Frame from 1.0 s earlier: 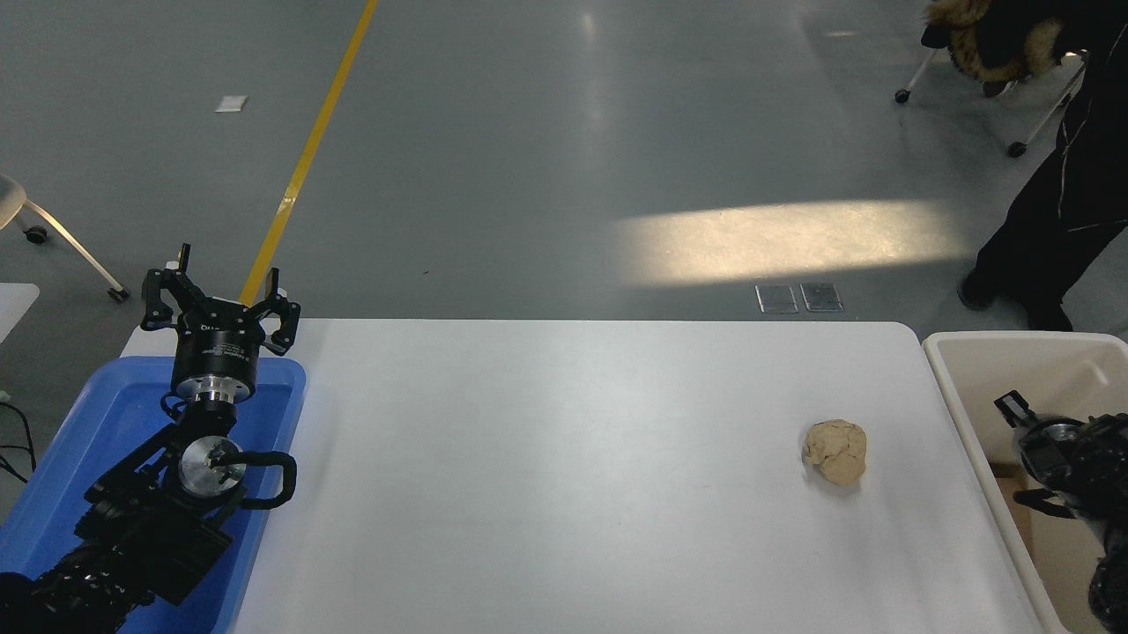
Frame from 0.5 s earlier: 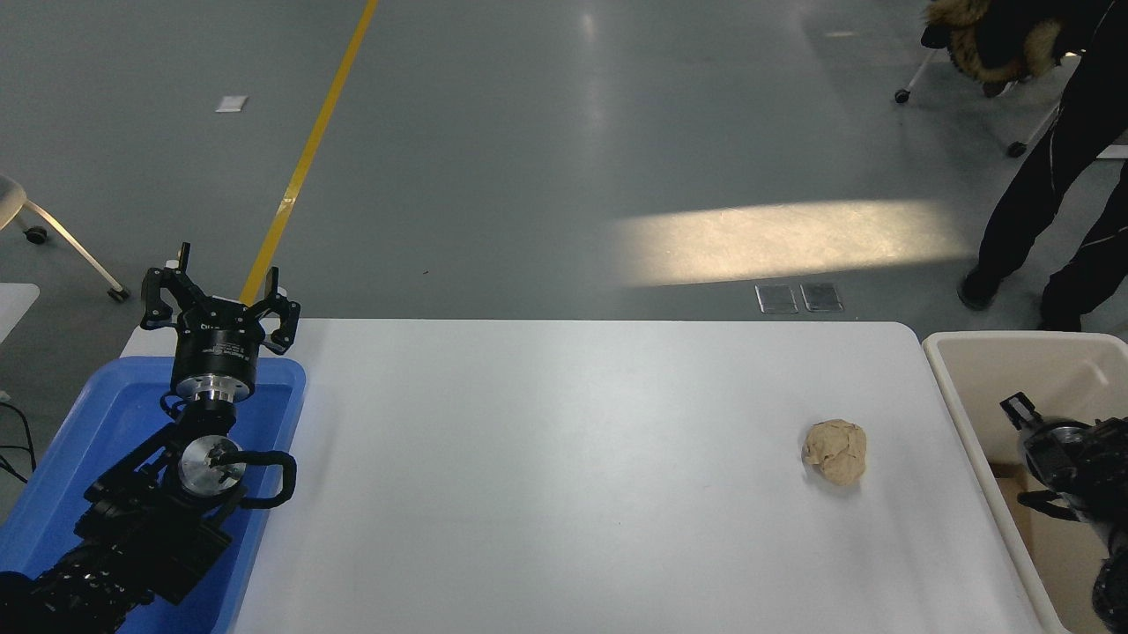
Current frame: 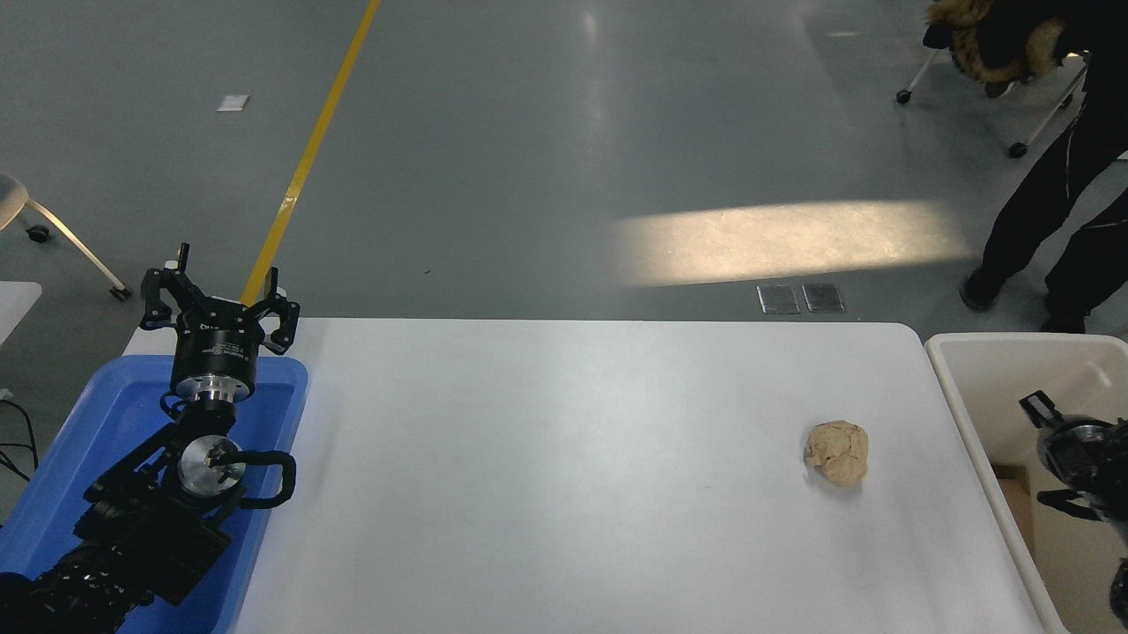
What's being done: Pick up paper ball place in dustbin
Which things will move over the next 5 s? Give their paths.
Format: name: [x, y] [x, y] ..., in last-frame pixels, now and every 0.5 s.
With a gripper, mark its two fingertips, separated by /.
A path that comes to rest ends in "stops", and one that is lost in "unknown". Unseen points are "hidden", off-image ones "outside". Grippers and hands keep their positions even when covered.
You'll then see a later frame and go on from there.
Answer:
crumpled brown paper ball: [835, 453] [835, 453] [835, 453] [835, 453] [835, 453] [835, 453] [835, 453] [835, 453] [835, 453] [852, 442] [890, 406]
robot's right gripper: [1053, 434]/[1053, 434] [1005, 388]/[1030, 418] [942, 309]/[1006, 362] [848, 290]/[933, 332] [790, 269]/[894, 296] [821, 302]/[917, 332] [848, 374]/[923, 408] [823, 424]/[890, 456] [840, 459]/[840, 459] [838, 455]/[838, 455] [887, 415]/[887, 415]

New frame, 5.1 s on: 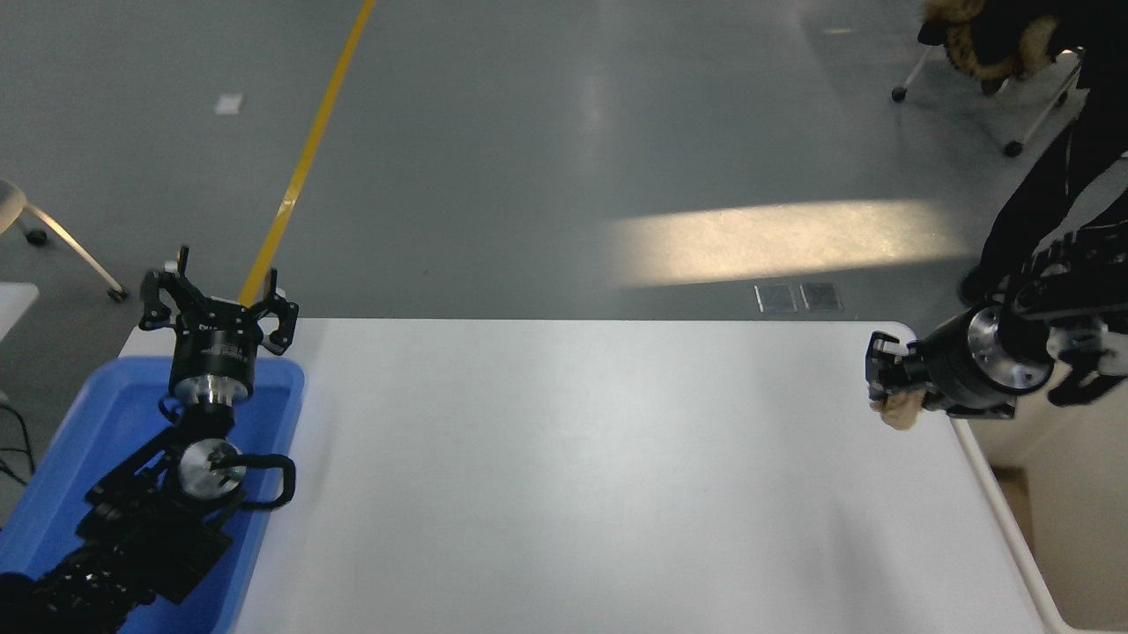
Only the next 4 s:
crumpled brown paper ball: [901, 396] [895, 304] [926, 301] [1058, 365] [1091, 443] hidden hidden hidden hidden
robot's right gripper: [890, 400]/[890, 400] [882, 317]/[882, 317] [946, 305]/[946, 305] [1065, 364]/[1065, 364] [1065, 426]/[1120, 479] [1057, 459]/[1117, 520] [1048, 454]/[1106, 514] [1007, 372]/[1060, 429] [878, 321]/[949, 367]

